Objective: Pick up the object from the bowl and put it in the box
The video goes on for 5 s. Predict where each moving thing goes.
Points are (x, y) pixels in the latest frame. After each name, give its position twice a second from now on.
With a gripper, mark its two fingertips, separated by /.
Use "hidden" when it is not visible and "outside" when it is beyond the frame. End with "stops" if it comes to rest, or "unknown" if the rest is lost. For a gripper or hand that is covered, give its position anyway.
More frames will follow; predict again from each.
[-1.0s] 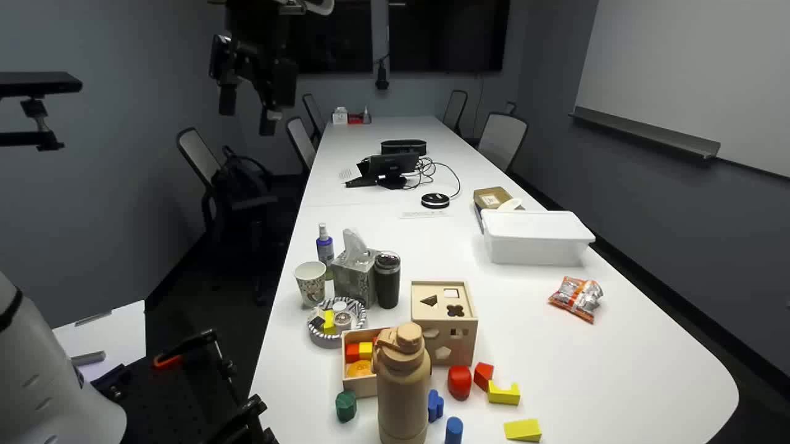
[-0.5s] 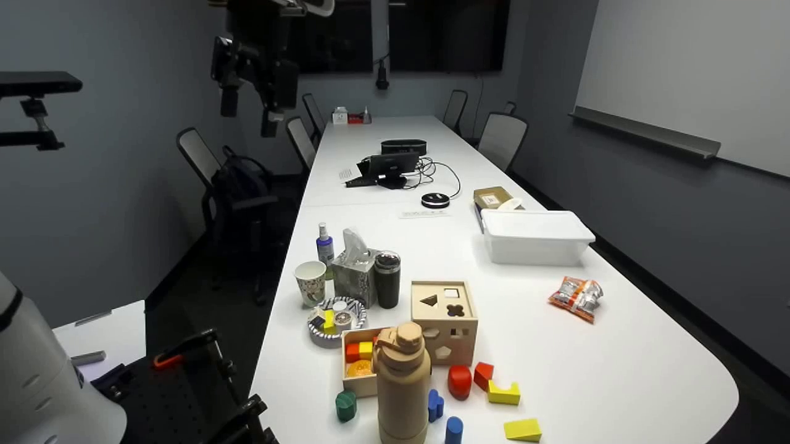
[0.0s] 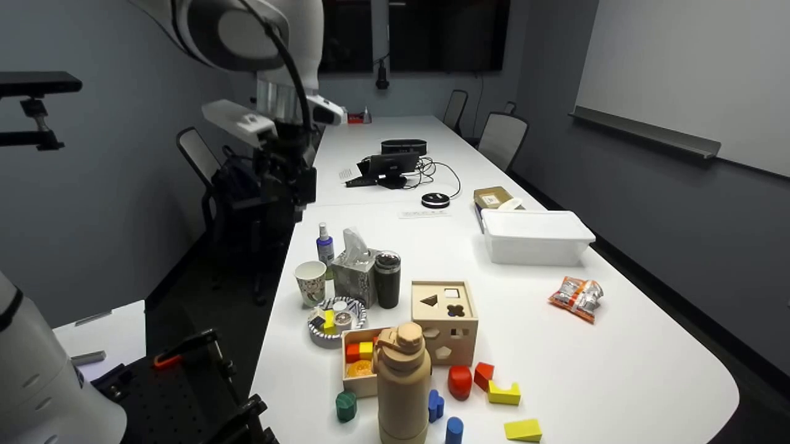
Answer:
small dark packet: (317, 322) (317, 322) (317, 322) (317, 322) (317, 322) (318, 316) (319, 305) (325, 308) (337, 327) (349, 345) hidden
gripper: (297, 220)/(268, 202) (315, 286)/(290, 267) (325, 303)/(303, 285) (328, 316)/(310, 298) (322, 323)/(310, 310) (320, 324)/(313, 317) (319, 314)/(312, 307) (326, 309)/(320, 302) (353, 346)/(350, 339) (351, 352)/(348, 345) (358, 362)/(356, 354)

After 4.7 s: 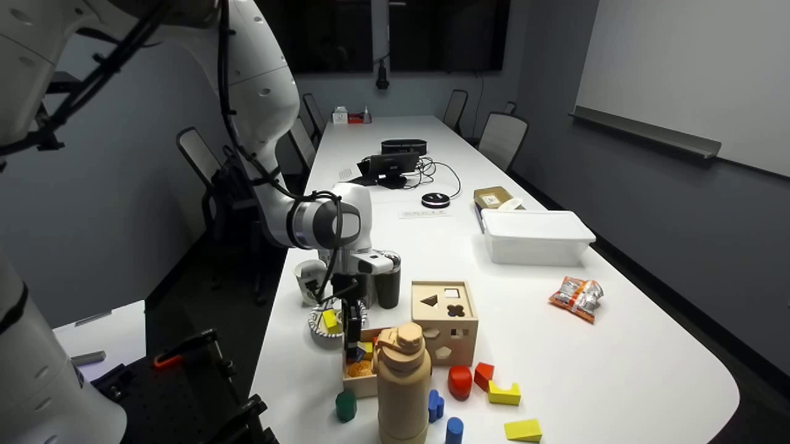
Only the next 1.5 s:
gripper: (353, 356)/(350, 349) (360, 363)/(356, 351) (356, 334)/(345, 315) (341, 277)/(323, 259)

